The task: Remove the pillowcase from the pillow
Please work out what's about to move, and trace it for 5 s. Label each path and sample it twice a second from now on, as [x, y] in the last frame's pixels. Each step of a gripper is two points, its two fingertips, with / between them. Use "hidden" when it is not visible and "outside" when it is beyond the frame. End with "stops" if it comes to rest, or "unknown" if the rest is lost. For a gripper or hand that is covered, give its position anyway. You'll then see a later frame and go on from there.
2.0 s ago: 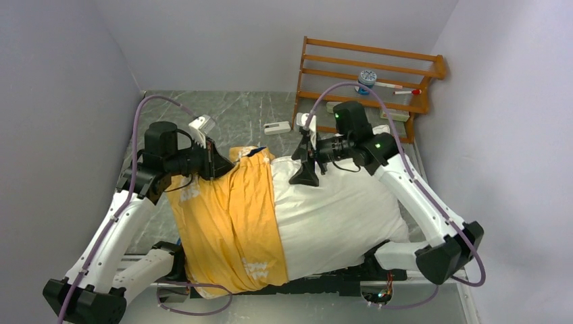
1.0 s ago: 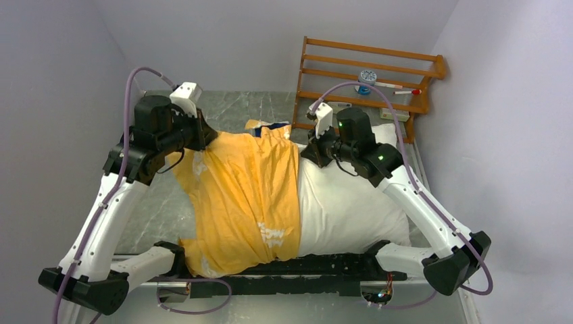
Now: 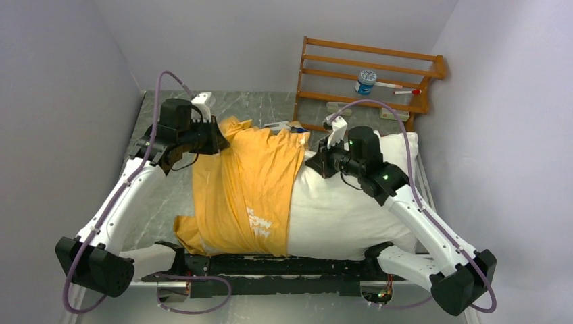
orange pillowcase: [244, 192] [242, 194] [240, 196] [240, 195] [239, 188] [239, 188] [239, 189] [242, 189] [241, 180] stops
white pillow: [308, 196] [308, 198] [308, 198] [309, 195] [315, 187] [315, 187] [315, 187] [314, 184] [313, 175] stops
robot's left gripper: [228, 145]/[229, 145] [186, 141]/[206, 139] [229, 134]/[237, 136] [190, 128]/[200, 125] [197, 140]/[215, 136] [212, 167]/[232, 167] [209, 200]/[230, 199] [225, 205]/[226, 205] [192, 169]/[192, 169] [184, 180]/[211, 176] [192, 211]/[217, 204]
robot's right gripper: [307, 162]/[307, 162] [306, 166]/[307, 166] [306, 170]/[306, 170] [320, 156]/[320, 156] [313, 138]/[327, 136] [315, 185]/[328, 176] [301, 200]/[320, 194] [309, 189]/[309, 189] [324, 164]/[325, 164] [321, 168]/[321, 168] [317, 172]/[318, 172]

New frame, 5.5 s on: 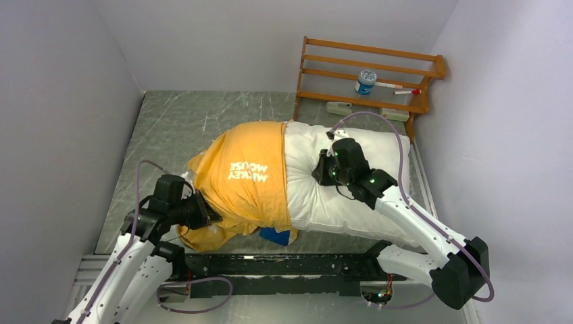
orange pillowcase: [239, 183] [228, 173] [221, 174] [224, 171] [227, 169] [230, 167] [231, 169] [230, 169] [227, 172] [225, 177] [224, 179]
white pillow: [312, 178] [303, 176] [300, 177] [304, 172] [308, 165] [312, 161] [312, 162] [311, 163] [309, 165] [308, 168] [307, 169]
robot's left gripper: [219, 219]/[221, 218] [187, 188]/[187, 188] [179, 180]/[179, 180] [180, 178]/[180, 178] [177, 173]/[178, 173] [150, 166]/[179, 160] [185, 180]/[212, 177] [208, 182]/[213, 181] [188, 170]/[188, 170] [160, 170]/[167, 169] [171, 184]/[197, 178]
robot's right gripper: [313, 173]/[314, 173] [311, 166]/[313, 165] [298, 180]/[311, 166] [287, 220]/[292, 195] [308, 177]/[309, 177] [318, 177]/[318, 176] [313, 181]/[313, 181] [313, 182]/[314, 182] [309, 180]/[309, 180] [315, 182]/[316, 182] [315, 183]/[315, 183]

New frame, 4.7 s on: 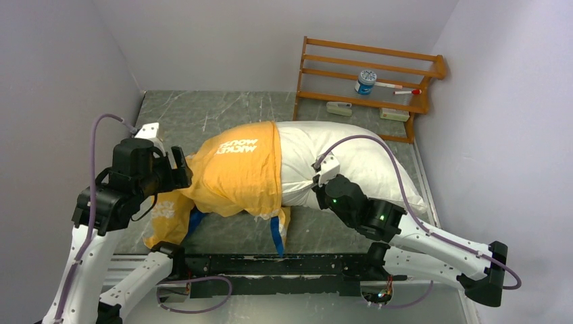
orange pillowcase: [224, 179] [224, 179] [220, 178] [213, 176] [216, 187] [218, 198] [218, 200] [218, 200] [218, 201] [217, 203] [216, 209]
white pillow: [307, 169] [307, 169] [306, 168] [305, 167] [302, 177] [300, 188] [300, 190] [300, 192] [300, 195] [301, 198] [301, 203]
robot's left gripper: [166, 176]/[192, 172] [169, 190]/[194, 181] [187, 191]/[190, 189] [158, 176]/[158, 176] [162, 169]/[191, 162] [225, 193]/[230, 192] [212, 187]/[212, 187] [194, 174]/[219, 171] [239, 166]/[240, 166] [232, 168]/[232, 168] [229, 176]/[229, 176]
robot's right gripper: [315, 183]/[315, 183] [315, 183]/[315, 183] [314, 183]/[315, 183] [317, 176]/[317, 176] [322, 183]/[323, 182] [291, 186]/[305, 171] [291, 171]/[306, 168] [302, 180]/[304, 180] [300, 180]/[306, 180] [292, 152]/[316, 139] [285, 166]/[288, 163]

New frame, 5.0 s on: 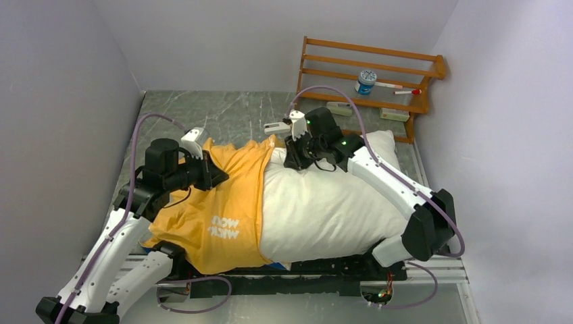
orange pillowcase: [216, 209] [215, 211] [215, 213] [215, 215] [214, 216] [214, 217] [209, 218] [211, 206] [223, 187] stops
white pillow: [301, 203] [303, 204] [304, 206] [306, 207] [306, 207] [306, 207] [306, 206] [308, 199] [326, 186] [331, 182] [331, 182]
robot's left gripper: [228, 176]/[229, 176] [216, 164]/[238, 165] [228, 153]/[228, 153] [191, 155]/[192, 155] [206, 157]/[226, 157] [229, 165]/[247, 168] [223, 165]/[223, 165] [205, 164]/[224, 163] [201, 170]/[223, 171] [224, 188]/[242, 190] [236, 198]/[236, 198]
robot's right gripper: [285, 165]/[287, 164] [295, 182]/[295, 181] [298, 181]/[298, 181] [301, 177]/[302, 177] [301, 177]/[301, 177] [300, 176]/[300, 176] [306, 173]/[306, 173] [312, 160]/[312, 160] [330, 137]/[335, 138] [305, 188]/[318, 178] [291, 215]/[305, 208]

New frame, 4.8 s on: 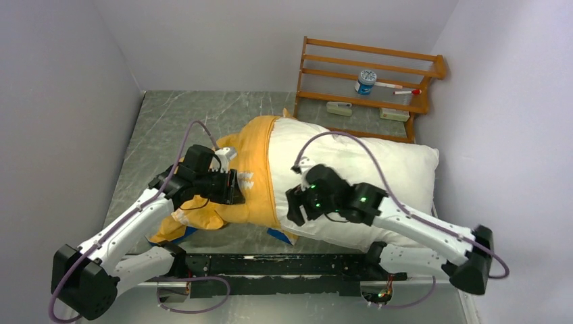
orange pillowcase: [227, 183] [224, 183] [222, 183] [221, 183] [221, 184] [222, 186] [225, 183] [217, 183] [204, 188] [201, 193] [199, 194]
white pillow: [331, 183] [331, 180] [332, 177] [333, 173] [333, 171] [335, 170] [338, 167] [334, 167] [328, 172] [322, 179] [322, 180]
robot's left gripper: [237, 199]/[245, 201] [224, 186]/[224, 186] [218, 178]/[218, 178] [219, 181]/[219, 181] [208, 179]/[227, 180] [232, 183]/[250, 188] [230, 184]/[249, 190] [224, 177]/[225, 177] [182, 165]/[199, 165] [218, 179]/[239, 183] [209, 174]/[212, 174]
robot's right gripper: [289, 215]/[304, 204] [298, 202]/[298, 202] [282, 212]/[300, 191] [292, 229]/[296, 201] [311, 187]/[312, 187] [309, 191]/[309, 191] [308, 183]/[309, 183] [303, 177]/[304, 177] [308, 187]/[308, 187] [299, 202]/[300, 202] [301, 201]/[302, 200]

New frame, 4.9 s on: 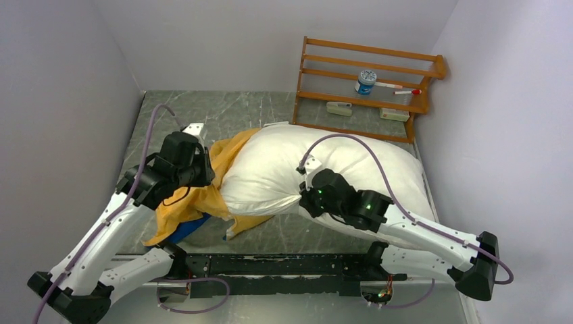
white pillow: [322, 179] [321, 186] [321, 188] [324, 196] [323, 197] [323, 197] [323, 198] [322, 198] [322, 198] [325, 194] [328, 190]
robot's left gripper: [210, 174]/[214, 174] [226, 192]/[226, 192] [224, 191]/[224, 191] [212, 173]/[237, 174] [244, 146]/[261, 146] [223, 142]/[223, 142] [201, 150]/[201, 150] [193, 175]/[212, 170] [198, 191]/[219, 182] stops
robot's right gripper: [301, 200]/[302, 200] [273, 199]/[287, 184] [260, 150]/[288, 141] [287, 183]/[289, 183] [282, 185]/[284, 185] [281, 187]/[283, 187] [290, 187]/[291, 186] [281, 189]/[292, 186] [250, 231]/[262, 212] [248, 240]/[258, 215] [269, 199]/[270, 199]

